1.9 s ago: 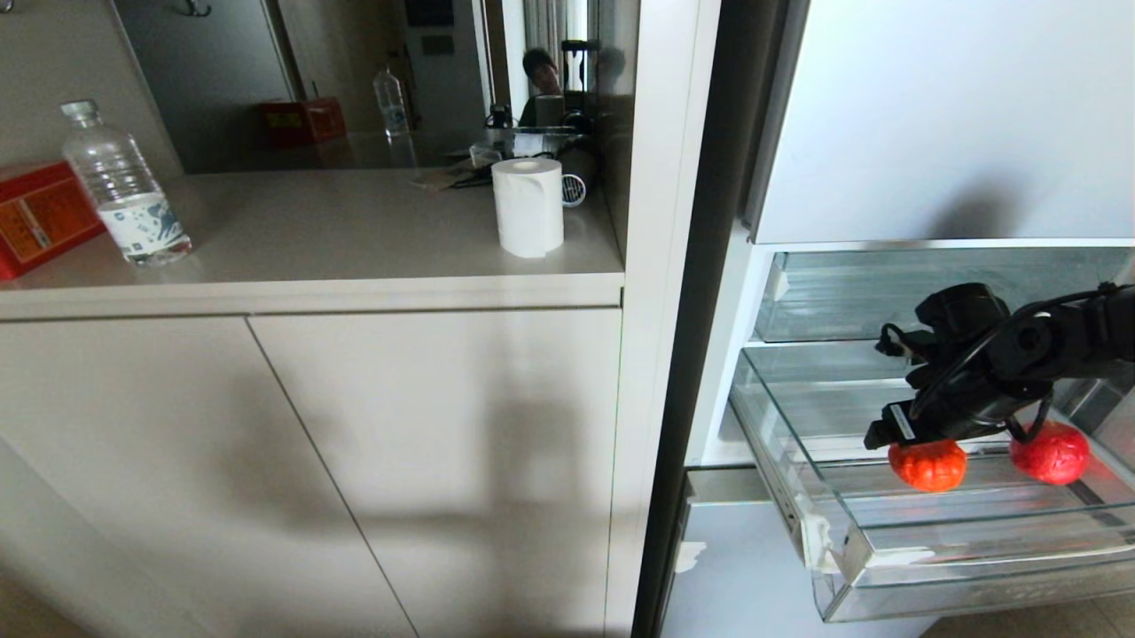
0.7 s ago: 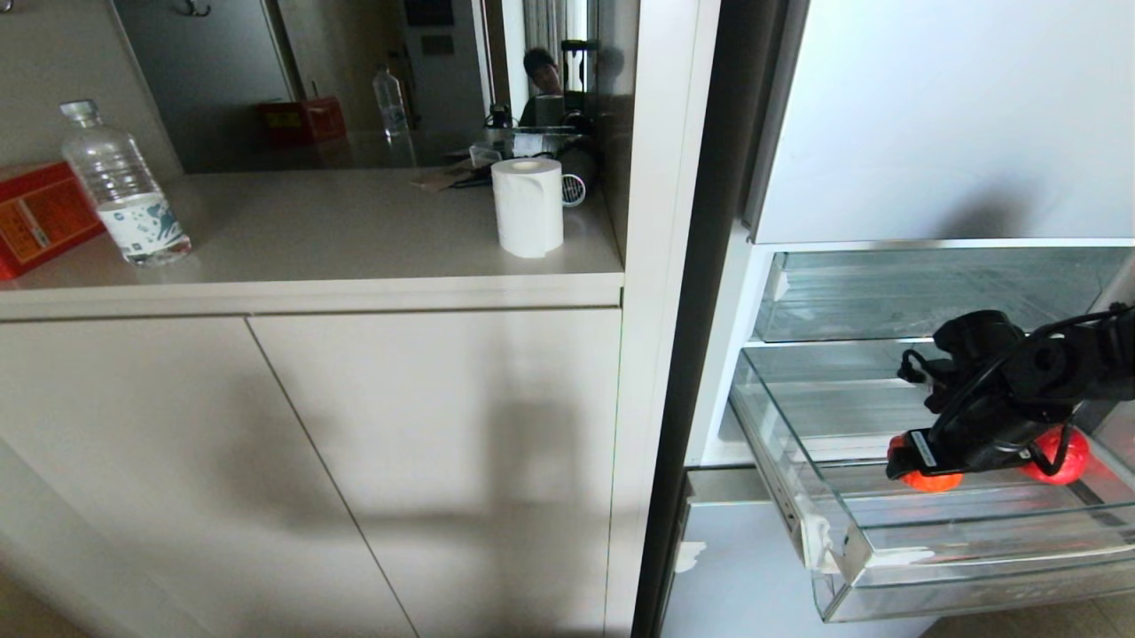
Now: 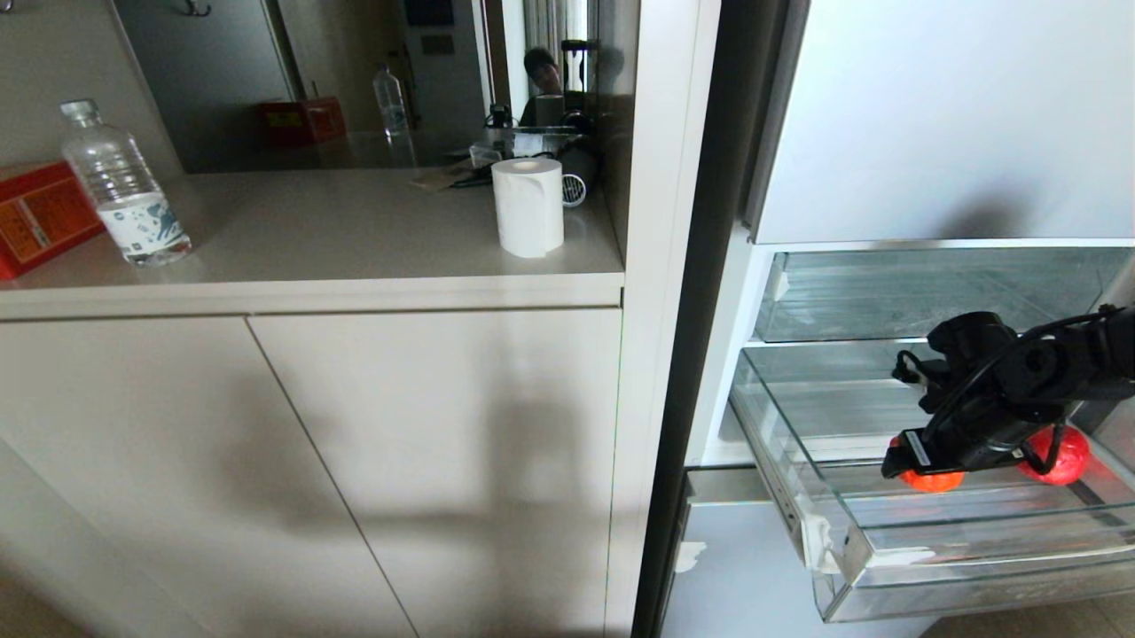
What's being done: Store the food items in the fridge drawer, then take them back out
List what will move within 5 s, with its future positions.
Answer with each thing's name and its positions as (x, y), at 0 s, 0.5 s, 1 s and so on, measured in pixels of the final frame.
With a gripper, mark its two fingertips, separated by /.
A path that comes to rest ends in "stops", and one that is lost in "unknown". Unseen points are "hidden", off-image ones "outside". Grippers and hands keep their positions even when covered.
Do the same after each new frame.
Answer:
small orange pumpkin: (928, 463) (930, 458) (938, 418) hidden hidden hidden hidden hidden hidden hidden hidden
round red fruit: (1050, 452) (1050, 452) (1050, 452) (1048, 452) (1047, 452) (1046, 452) (1046, 452) (983, 429) (871, 390) (732, 360) (729, 358)
clear plastic fridge drawer: (958, 468) (958, 468) (958, 468) (958, 468) (958, 468) (958, 468) (958, 468) (898, 450) (791, 425) (652, 413) (649, 413)
right gripper: (883, 473)/(940, 436) (892, 472)/(937, 437) (899, 434)/(945, 397) outside outside outside outside outside outside outside outside

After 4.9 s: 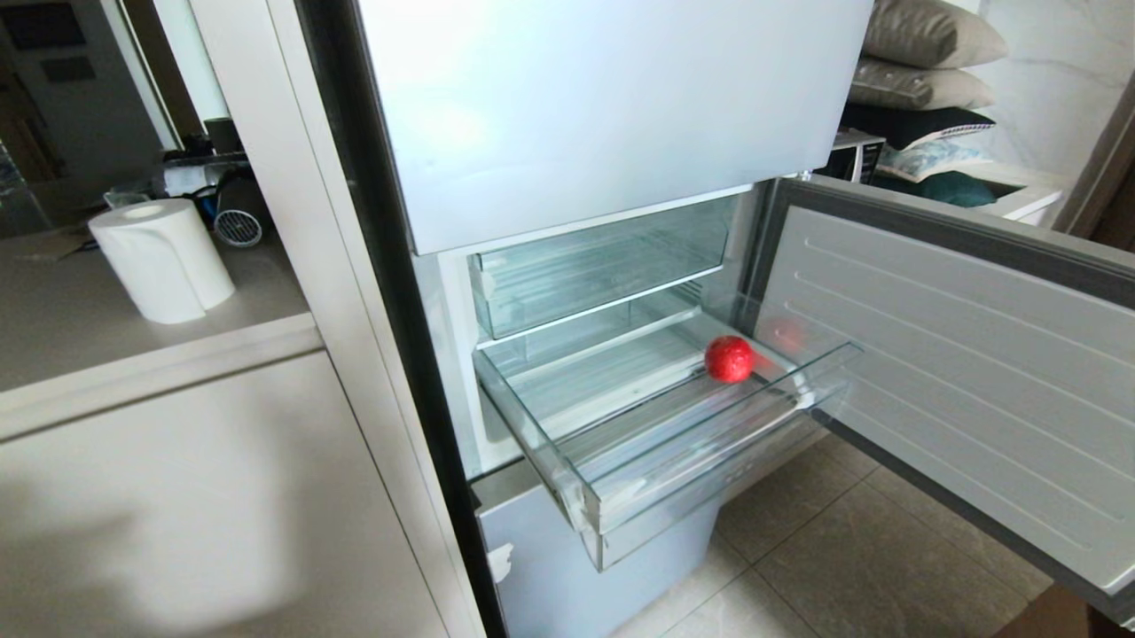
round red fruit: (729, 358) (729, 358) (729, 358) (729, 358) (729, 358) (729, 358) (729, 358) (729, 358) (729, 358) (753, 363) (825, 380)
clear plastic fridge drawer: (649, 413) (649, 413) (649, 413) (649, 413) (649, 413) (649, 413) (649, 413) (649, 413) (649, 413) (673, 415) (745, 422)

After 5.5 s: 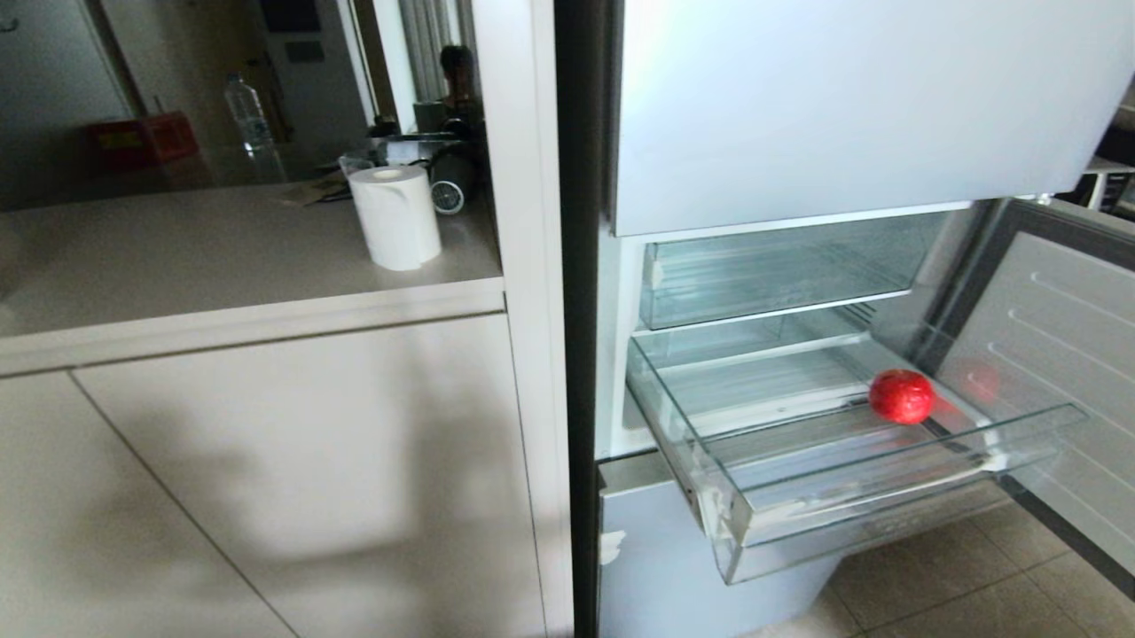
round red fruit: (903, 397) (962, 415) (974, 418) (974, 418) (974, 418) (974, 418) (973, 419) (972, 420) (968, 420) (967, 419) (1004, 392)
clear plastic fridge drawer: (821, 429) (880, 442) (892, 445) stops
right gripper: outside outside outside (1028, 372)/(1070, 347) (972, 382)/(1016, 355) (947, 393)/(993, 364) (932, 402)/(983, 374) (922, 414)/(977, 386) (922, 420)/(974, 395) (924, 419)/(974, 396) (957, 389)/(1008, 368)

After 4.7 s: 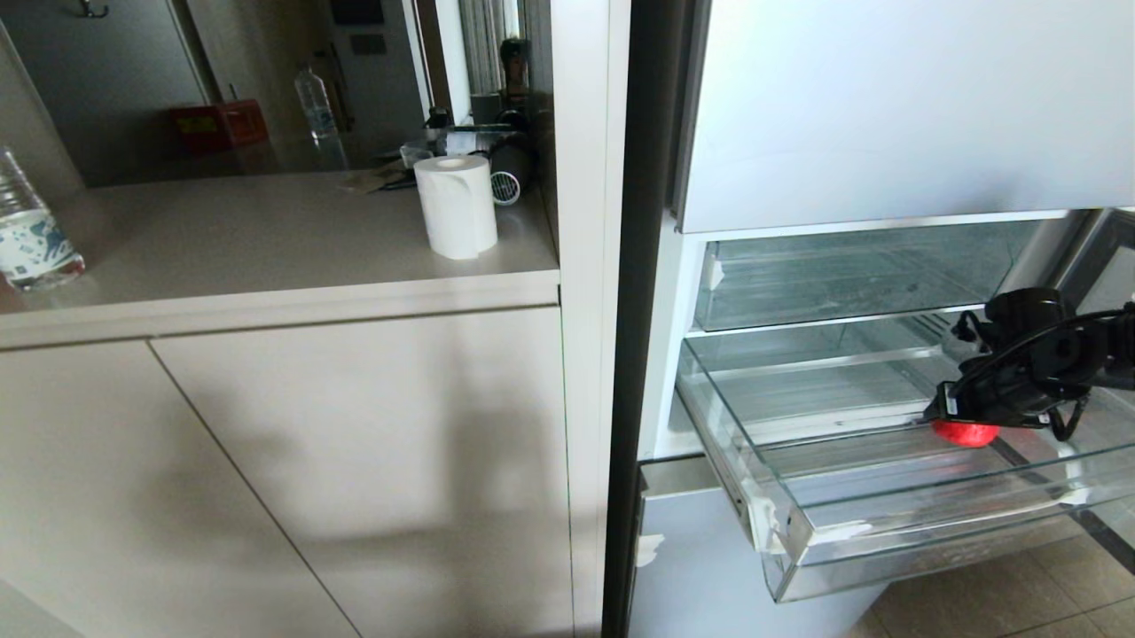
round red fruit: (967, 418) (1023, 378) hidden hidden hidden hidden hidden hidden hidden hidden hidden
clear plastic fridge drawer: (892, 445) (892, 445) (892, 445) (823, 434) (676, 409) (578, 409) (559, 409) stops
right gripper: (924, 418)/(974, 395) (974, 375)/(1025, 354) outside outside outside outside outside outside outside outside outside

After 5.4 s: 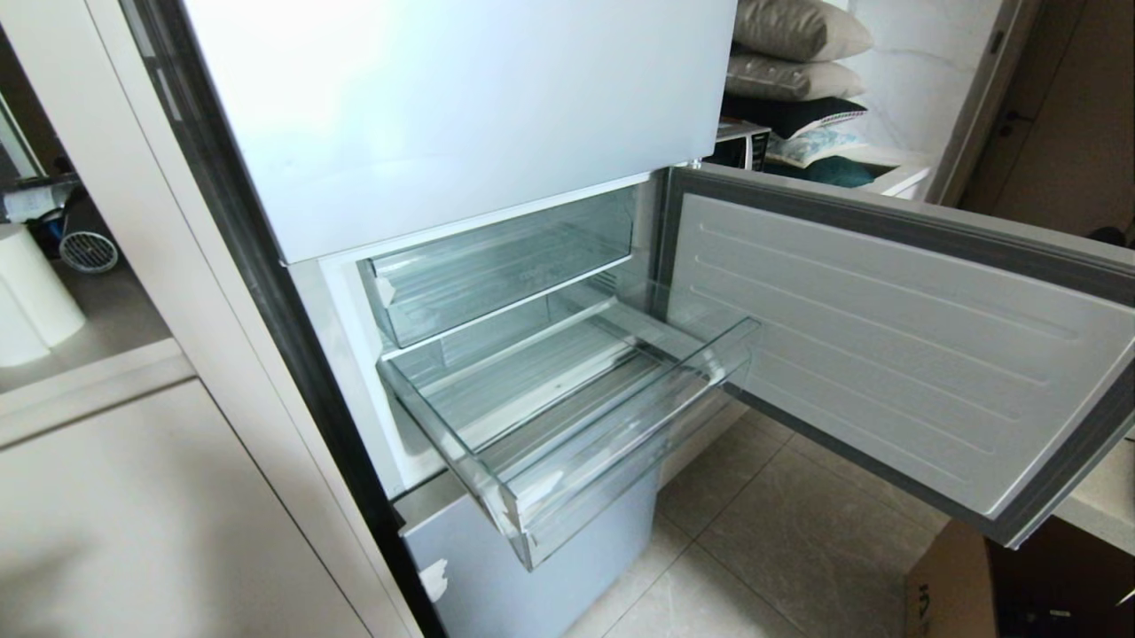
clear plastic fridge drawer: (559, 409) (559, 409) (559, 409) (559, 409) (611, 407) (702, 409) (740, 414) (743, 415) (726, 394) (699, 361) (685, 346)
right gripper: outside outside outside (1002, 502)/(1013, 498) (999, 518)/(1010, 513) (988, 547)/(997, 542) (913, 572)/(922, 567) (833, 530)/(842, 525) (776, 461)/(785, 457) (725, 402)/(733, 399) (690, 381)/(699, 378)

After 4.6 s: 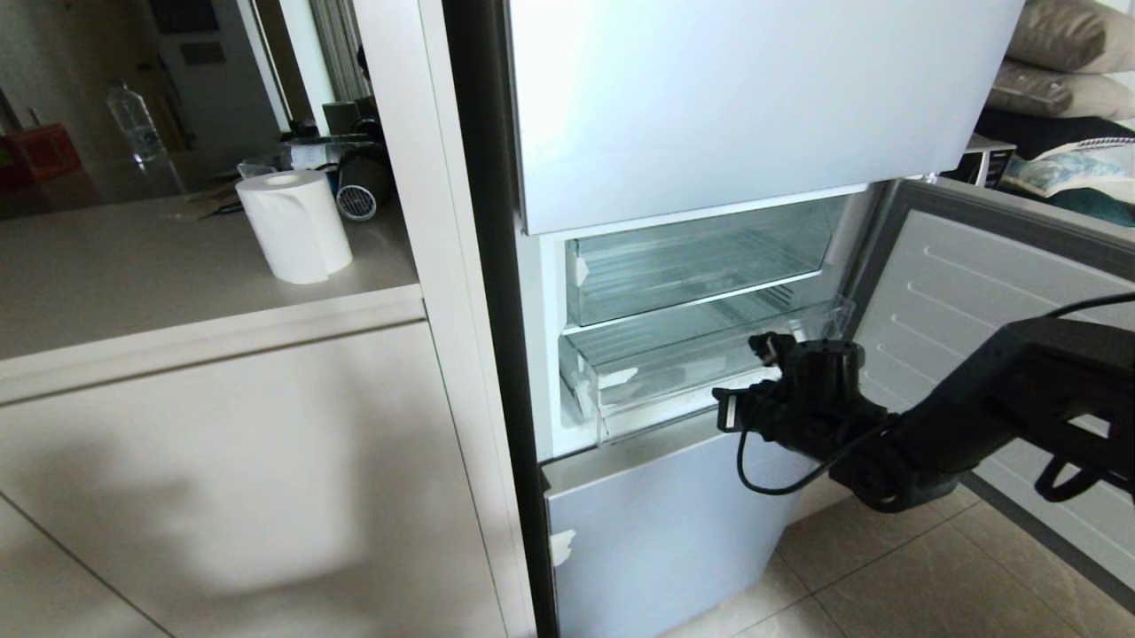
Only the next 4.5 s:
right gripper: (713, 393)/(722, 390) (685, 378)/(694, 375) (679, 379)/(688, 376) (762, 375)/(773, 371) (1098, 416)/(1108, 411) outside outside outside outside outside

